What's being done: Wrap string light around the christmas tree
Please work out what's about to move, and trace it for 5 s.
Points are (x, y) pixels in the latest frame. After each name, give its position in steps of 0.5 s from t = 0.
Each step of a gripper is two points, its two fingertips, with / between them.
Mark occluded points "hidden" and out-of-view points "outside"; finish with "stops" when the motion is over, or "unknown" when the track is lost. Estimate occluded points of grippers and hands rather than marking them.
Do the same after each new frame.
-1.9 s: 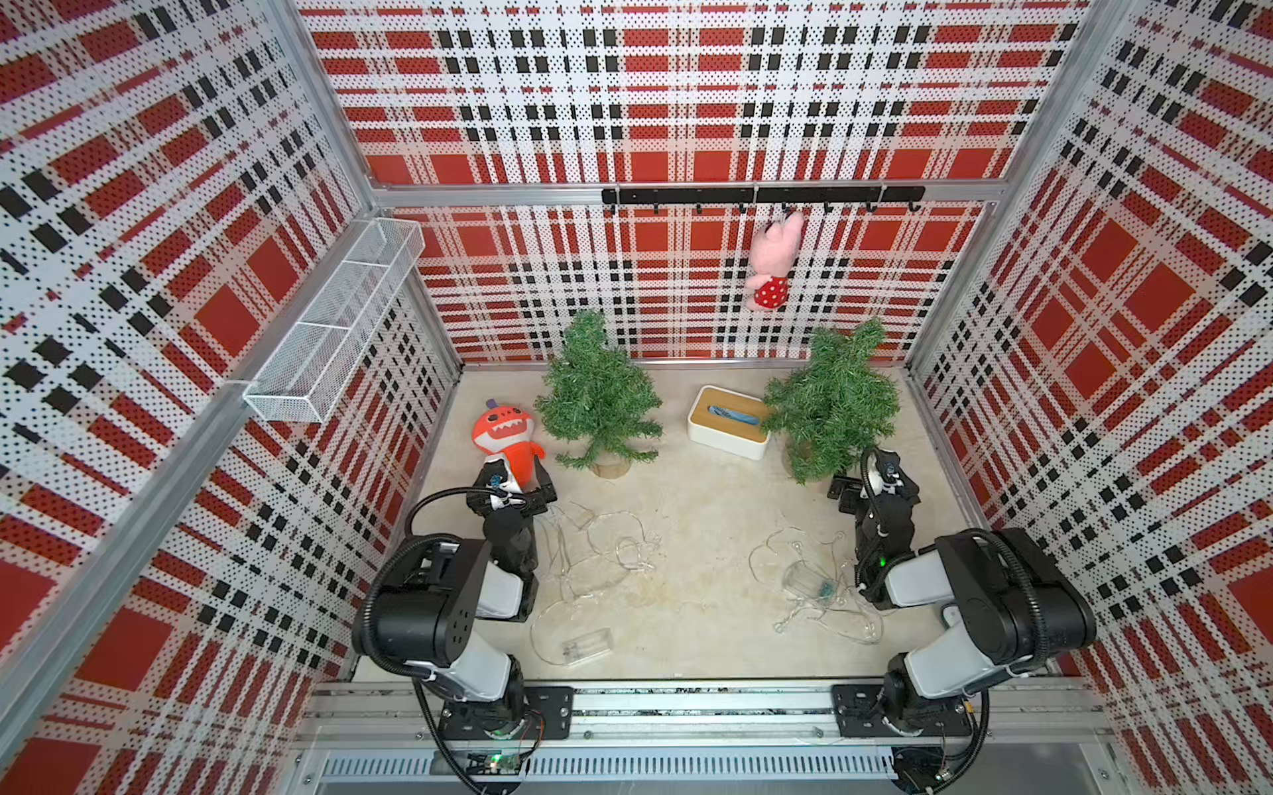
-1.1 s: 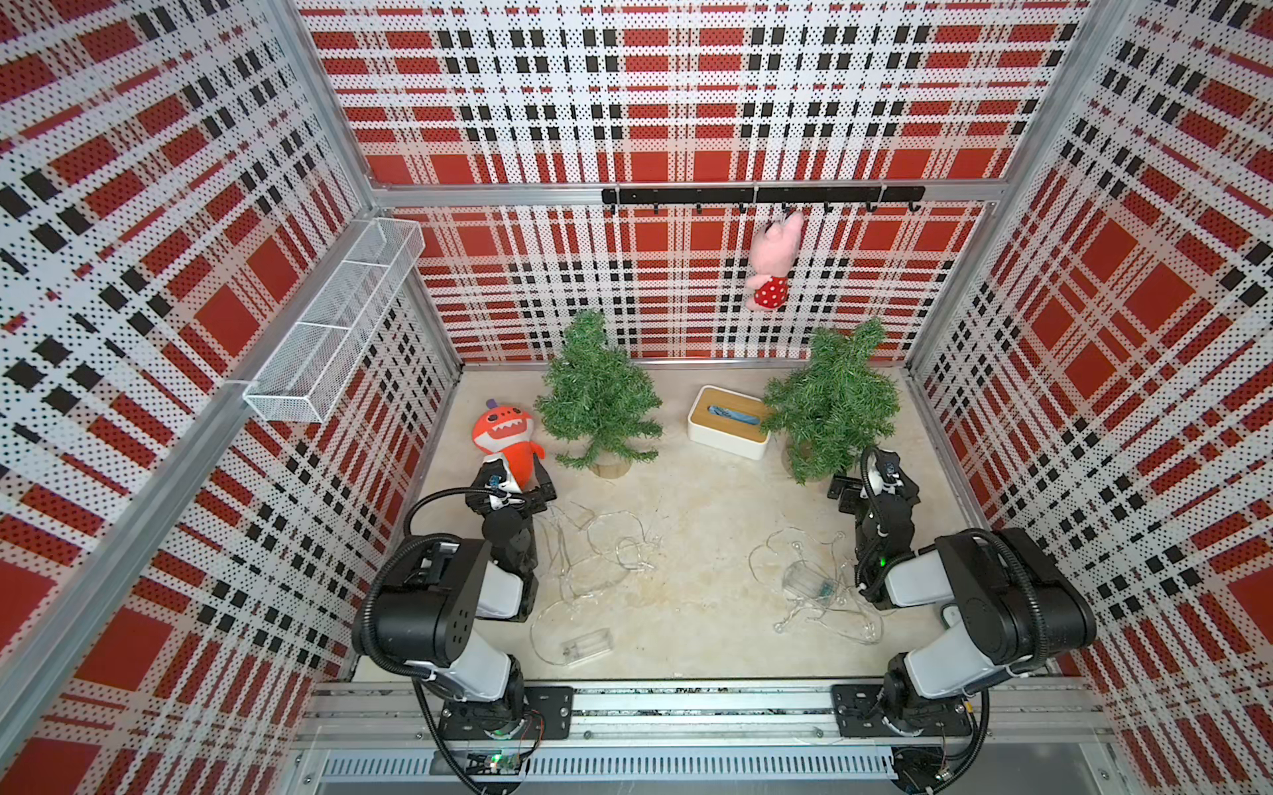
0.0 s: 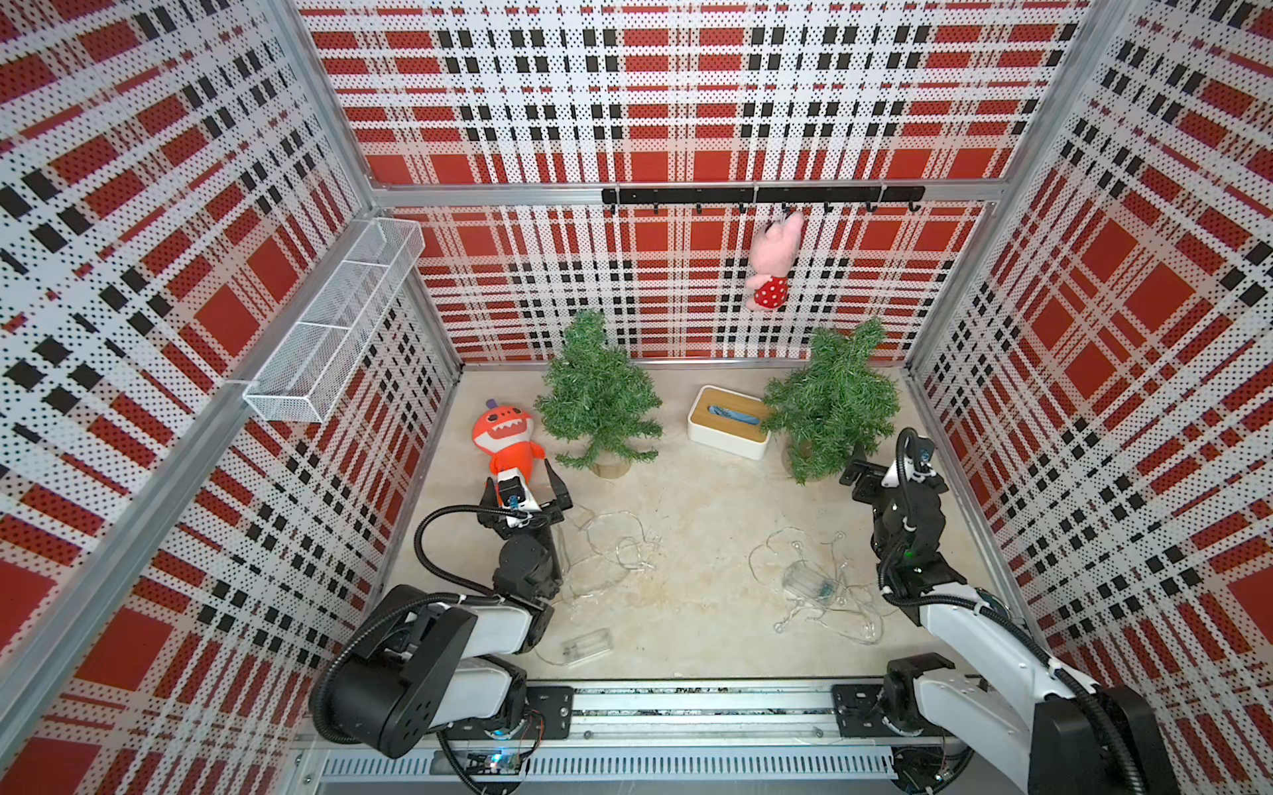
robot's left gripper: (493, 479)/(546, 463) (473, 482)/(520, 450) (472, 468)/(512, 437) (480, 510)/(520, 479) (491, 471)/(522, 445) (486, 447)/(519, 422) (503, 508)/(545, 483) (520, 513)/(551, 497) (529, 484)/(530, 483) (522, 492)/(546, 479) (532, 520)/(564, 502)
robot's right gripper: (859, 444)/(914, 459) (826, 464)/(863, 479) (754, 503)/(792, 506) (665, 514)/(703, 505) (649, 519)/(685, 508) (652, 525)/(686, 513) (641, 531)/(674, 515) (640, 533)/(672, 518) (641, 528)/(674, 512) (603, 528)/(635, 506) (620, 541)/(652, 519)

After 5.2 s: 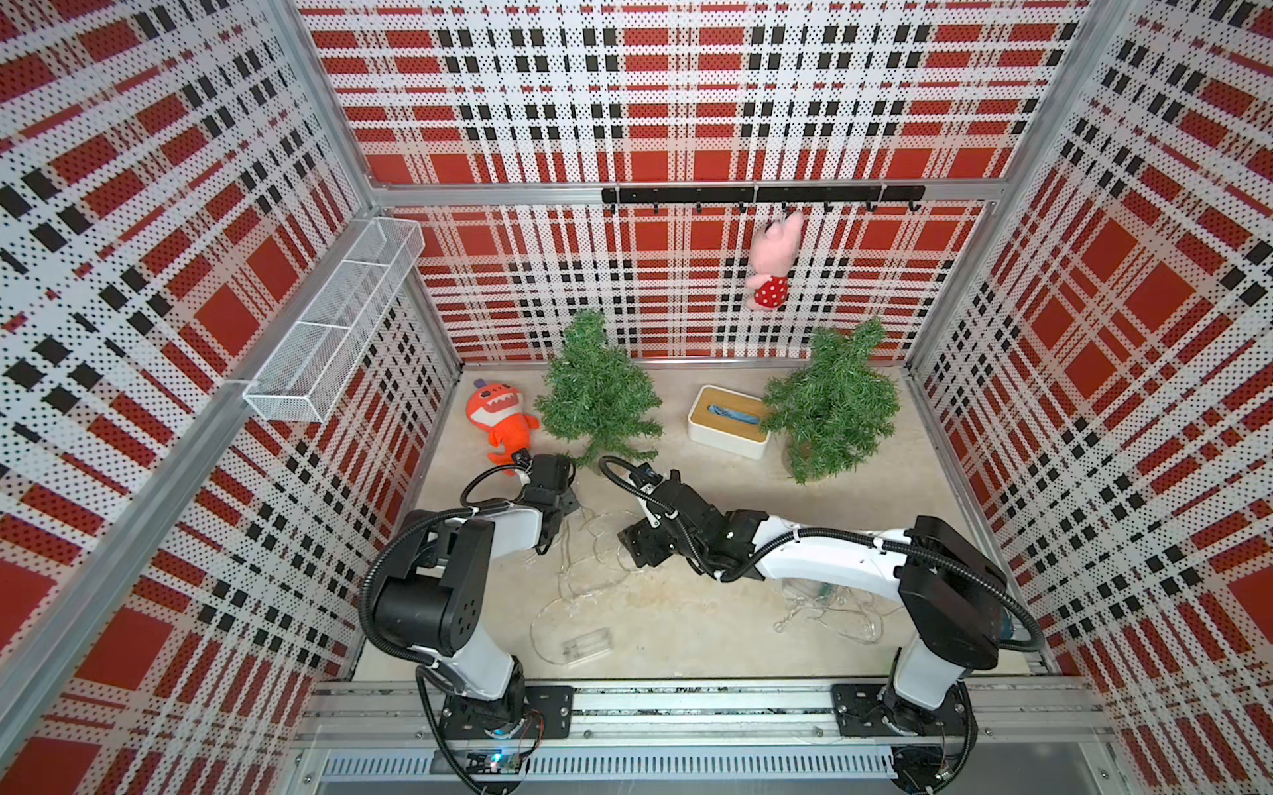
clear star string light: (589, 572) (595, 574) (595, 570) (598, 565) (604, 558) (618, 549) (644, 513) (670, 500) (692, 505) stops
robot's left gripper: (544, 505)/(562, 495) (559, 499)/(561, 498) (628, 438)/(629, 438) (647, 407)/(648, 407) (668, 384)/(668, 384) (685, 376)/(686, 376) (553, 361)/(604, 361) (592, 474)/(632, 477) (617, 527)/(656, 533) (613, 557)/(636, 560) (623, 541)/(624, 541)
robot's right gripper: (620, 538)/(653, 516) (621, 529)/(654, 507) (599, 528)/(639, 499) (606, 497)/(650, 470) (643, 490)/(689, 462) (647, 433)/(675, 421) (686, 360)/(688, 359) (749, 292)/(752, 291) (765, 280)/(768, 279) (758, 295)/(760, 294) (749, 321)/(752, 320)

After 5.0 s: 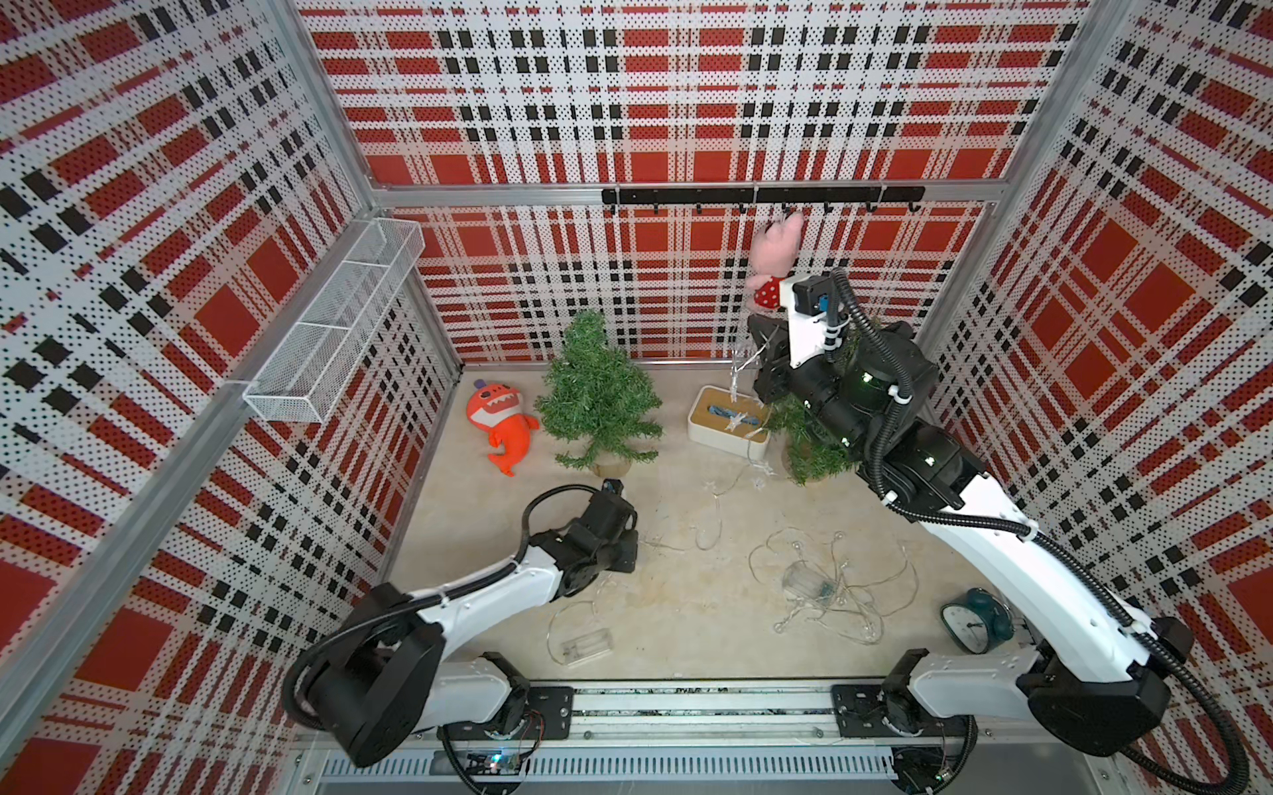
clear star string light: (692, 509) (656, 493) (653, 497) (655, 512) (658, 524) (658, 527) (655, 530) (657, 529) (658, 524) (654, 495) (642, 470)
robot's left gripper: (623, 541)/(624, 541) (610, 431)/(610, 431) (618, 424)/(619, 424) (633, 417)/(633, 418) (649, 431)/(649, 431) (648, 434)/(648, 434) (644, 426)/(644, 427) (655, 444)/(655, 445) (657, 441)/(657, 442) (623, 406)/(623, 407) (603, 401)/(604, 401)
robot's right gripper: (749, 321)/(752, 320) (679, 465)/(683, 461) (675, 472)/(679, 466) (663, 488)/(668, 478) (646, 501)/(652, 486) (642, 508)/(654, 484) (659, 514)/(671, 483) (654, 500)/(668, 464) (623, 482)/(652, 458) (638, 468)/(670, 455) (683, 453)/(690, 451)

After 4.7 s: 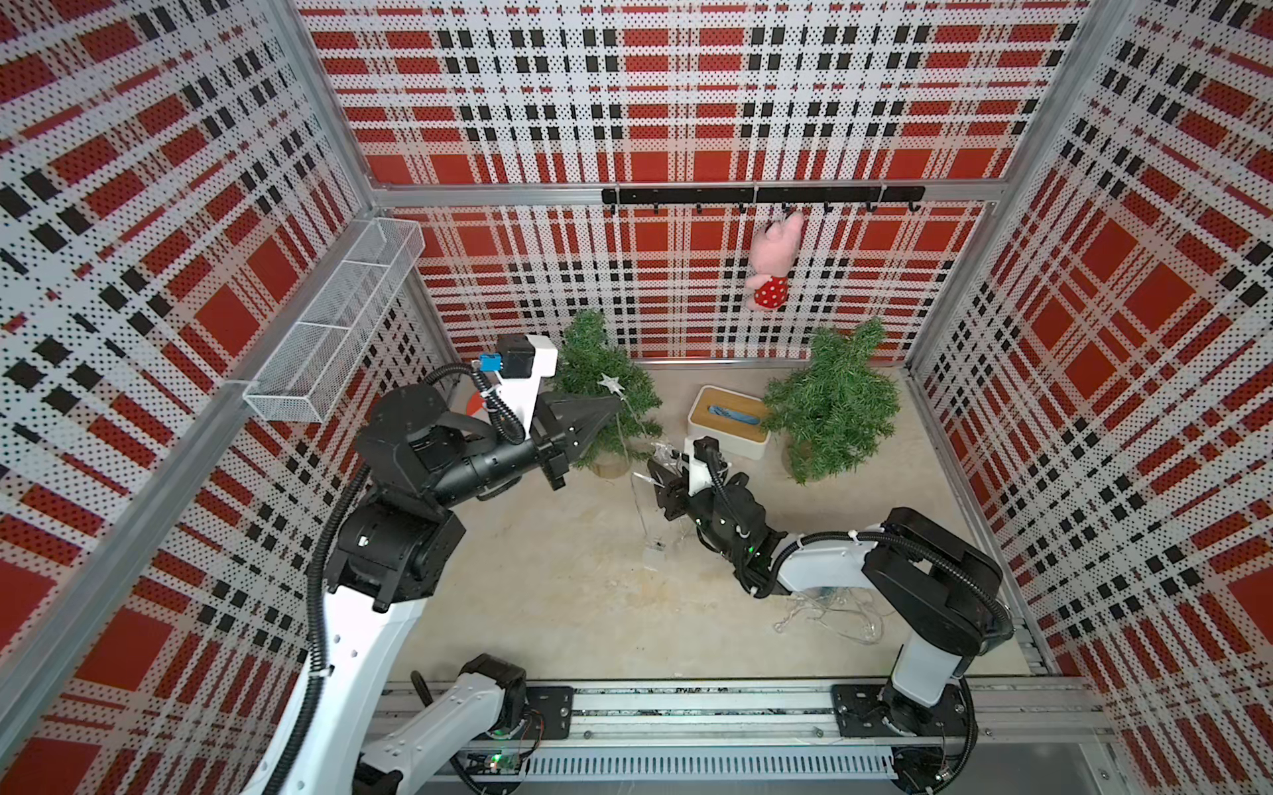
clear star string light: (648, 483) (637, 462) (617, 420) (601, 350) (601, 306) (633, 293) (653, 304) (666, 358) (653, 344) (639, 324) (654, 394)
robot's left gripper: (618, 401)/(618, 402) (580, 403)/(580, 404) (510, 418)/(511, 418) (499, 383)/(499, 383) (494, 351)/(494, 350) (533, 311)/(533, 311) (545, 288)/(545, 287) (570, 328)/(570, 328) (555, 341)/(556, 341) (557, 348)/(557, 348) (557, 354)/(557, 354)
robot's right gripper: (650, 463)/(671, 455) (699, 428)/(701, 428) (681, 321)/(682, 320) (663, 233)/(665, 231) (676, 202)/(678, 201) (707, 195)/(709, 195) (713, 218)/(715, 217) (709, 283)/(711, 283) (688, 220)/(690, 219) (666, 236)/(667, 235) (677, 343)/(679, 342)

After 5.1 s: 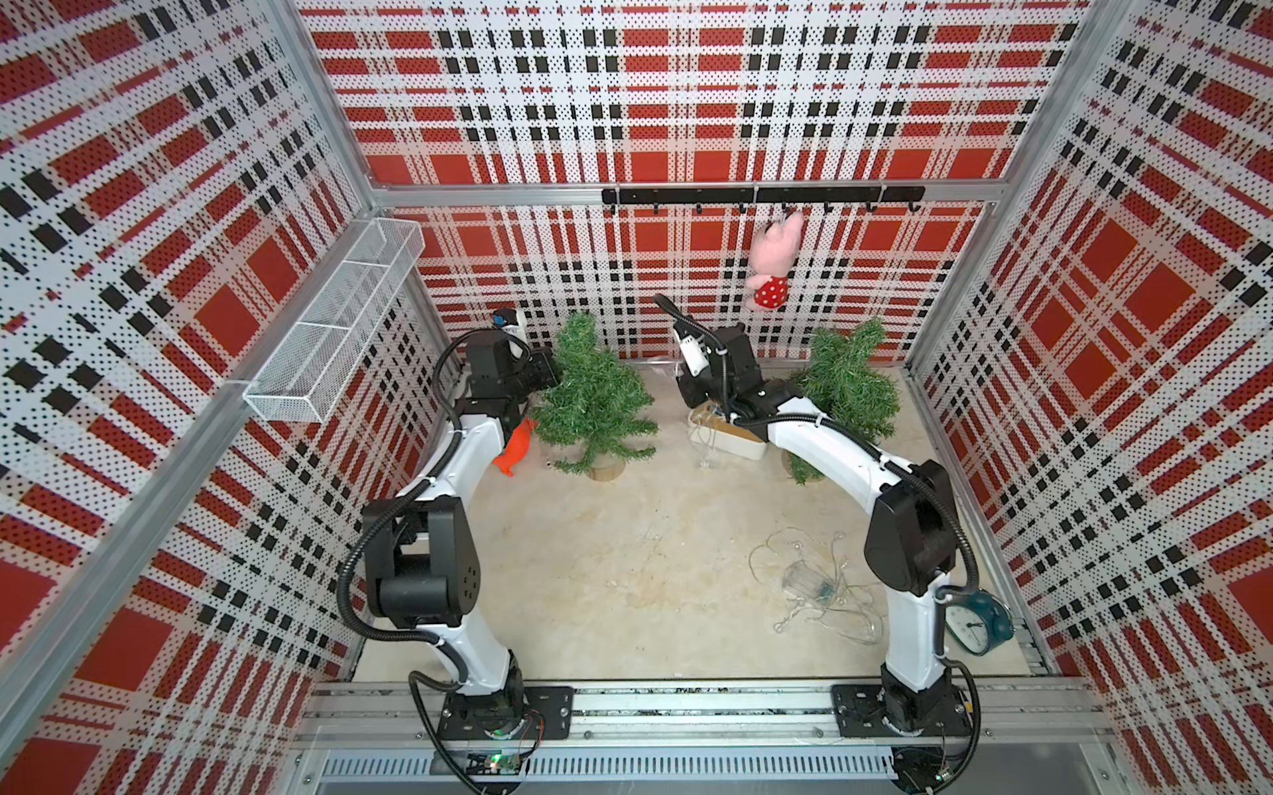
clear star string light: (656, 407) (646, 433) (649, 440) (651, 447) (653, 455) (654, 459) (646, 461) (615, 472) (618, 482) (619, 483) (615, 470)
robot's left gripper: (557, 354)/(557, 354) (537, 353)/(548, 350) (501, 366)/(528, 355) (612, 450)/(655, 459) (617, 476)/(647, 482) (654, 480)/(672, 487) (657, 485)/(659, 486) (604, 456)/(606, 457) (614, 481)/(616, 481) (615, 478)/(617, 479) (605, 470)/(607, 470)
robot's right gripper: (682, 367)/(683, 367) (652, 426)/(653, 426) (639, 431)/(639, 431) (652, 429)/(652, 429) (641, 429)/(642, 429) (633, 432)/(634, 433) (632, 428)/(645, 435) (664, 434)/(686, 437) (642, 531)/(664, 512) (613, 521)/(636, 498) (620, 502)/(629, 494)

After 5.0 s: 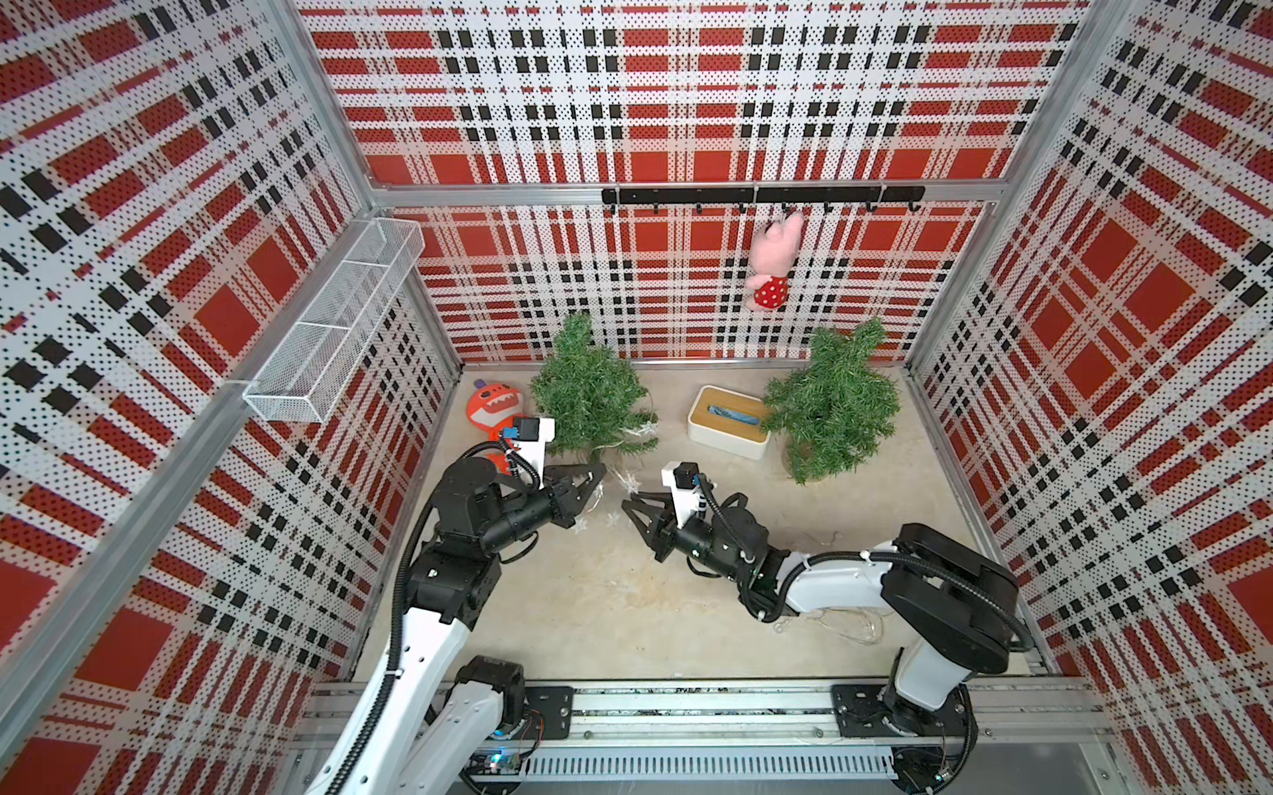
clear star string light: (615, 469) (613, 469) (614, 471) (630, 474) (648, 478) (663, 485) (675, 494) (688, 504) stops
robot's left gripper: (602, 468)/(604, 468) (598, 463)/(600, 463) (601, 465)/(602, 466) (601, 464)/(602, 464) (588, 465)/(606, 471) (621, 479)/(650, 493) (636, 474)/(661, 474) (677, 482)/(700, 481) (680, 493)/(697, 489) (687, 487)/(696, 484) (674, 491)/(690, 485)
robot's right gripper: (623, 504)/(632, 497) (632, 515)/(643, 504) (609, 510)/(631, 494) (633, 500)/(635, 498) (696, 495)/(698, 492) (720, 467)/(723, 464) (727, 478)/(729, 475) (737, 525)/(739, 522) (749, 528)/(751, 525) stops

